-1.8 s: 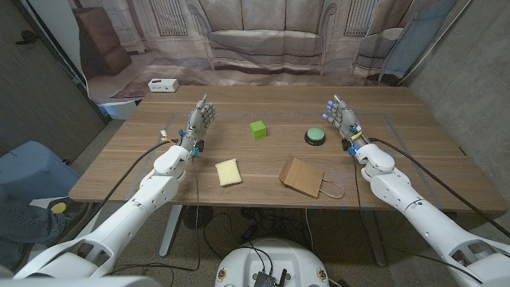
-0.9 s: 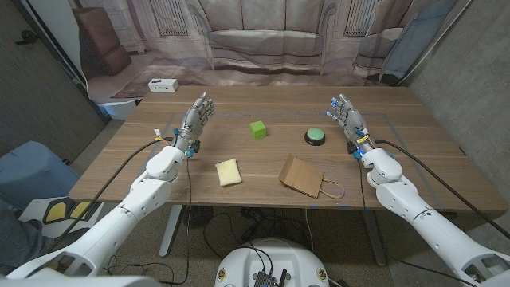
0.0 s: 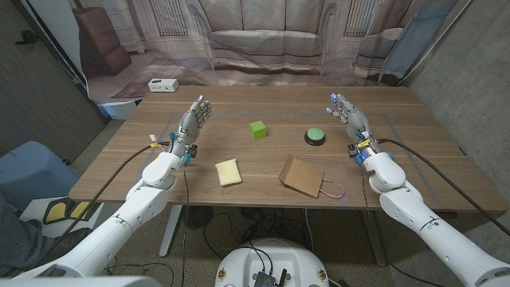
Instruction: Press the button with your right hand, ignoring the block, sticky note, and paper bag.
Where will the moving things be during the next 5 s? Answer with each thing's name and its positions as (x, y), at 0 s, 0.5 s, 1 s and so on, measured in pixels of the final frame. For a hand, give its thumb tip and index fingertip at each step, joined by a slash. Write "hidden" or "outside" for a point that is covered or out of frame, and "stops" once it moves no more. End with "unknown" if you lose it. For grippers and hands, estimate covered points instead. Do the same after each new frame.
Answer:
right robot hand: (339, 95)/(332, 95) (337, 96)/(333, 92) (334, 96)/(334, 91) (331, 97)/(335, 90) (328, 100)/(335, 91) (326, 103)/(334, 92) (321, 107)/(331, 94) (318, 110)/(329, 95) (316, 113)/(326, 97) (314, 117)/(324, 101) (313, 121)/(322, 105)

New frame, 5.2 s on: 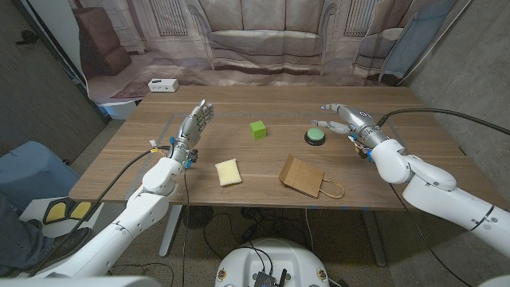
right robot hand: (312, 122)/(321, 107) (310, 124)/(319, 110) (308, 127)/(317, 113) (307, 129)/(315, 116) (306, 131)/(312, 118) (305, 134)/(311, 121) (304, 136)/(309, 123) (303, 137)/(309, 125) (303, 138)/(309, 129) stops

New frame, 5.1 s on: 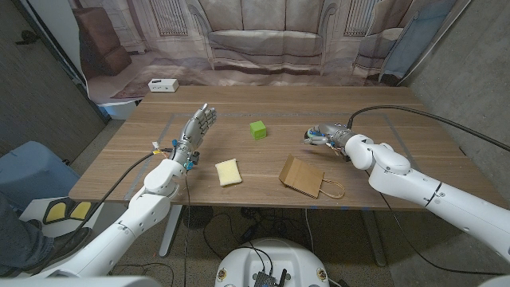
right robot hand: (303, 141)/(309, 132) (303, 141)/(310, 132) (304, 141)/(310, 132) (303, 141)/(310, 132) (303, 142)/(309, 132) (303, 142)/(309, 132) (304, 143)/(309, 133) (303, 140)/(309, 131) (303, 138)/(310, 126) (304, 134)/(309, 122) (305, 129)/(308, 118)

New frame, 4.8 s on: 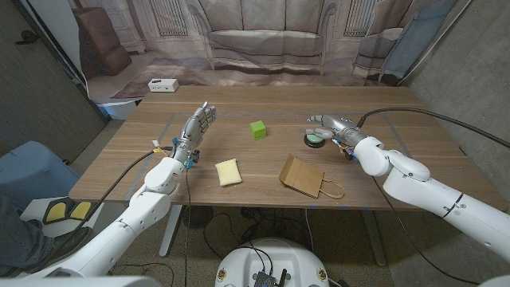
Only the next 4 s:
right robot hand: (305, 132)/(308, 120) (304, 126)/(308, 116) (307, 122)/(311, 114) (311, 119)/(313, 113) (315, 116)/(316, 112) (321, 112)/(320, 109) (328, 108)/(325, 107) (335, 106)/(330, 106) (342, 104)/(335, 105)

